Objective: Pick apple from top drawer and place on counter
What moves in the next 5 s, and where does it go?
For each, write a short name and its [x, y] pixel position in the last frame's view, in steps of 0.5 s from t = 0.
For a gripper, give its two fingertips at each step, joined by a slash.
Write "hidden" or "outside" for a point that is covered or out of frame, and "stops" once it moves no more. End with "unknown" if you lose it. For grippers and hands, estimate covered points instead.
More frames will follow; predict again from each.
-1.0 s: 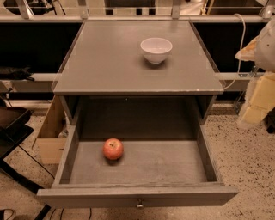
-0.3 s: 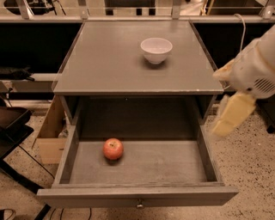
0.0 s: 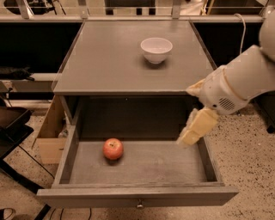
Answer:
red apple: [113, 149] [113, 149] [113, 149] [113, 149] [113, 149] [113, 149] [113, 149] [112, 150] [111, 151] [108, 130] [106, 109]
robot gripper: [180, 144]/[187, 90] [151, 148]/[164, 101] [139, 144]/[156, 100] [133, 150]/[149, 108] [128, 156]/[144, 116] [121, 161]/[136, 121] [113, 166]/[127, 126] [105, 169]/[117, 133] [102, 162]/[110, 140] [100, 142]/[107, 120] [97, 121]/[104, 100]

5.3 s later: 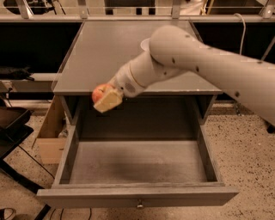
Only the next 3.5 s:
red apple: [104, 95] [96, 86] [89, 76] [83, 69] stops
robot gripper: [96, 108]/[102, 87] [87, 95]/[94, 77] [78, 82]/[86, 68] [73, 74]/[81, 61] [73, 74]/[82, 61] [74, 72]/[83, 59] [77, 66]/[86, 53] [80, 60]/[88, 47]

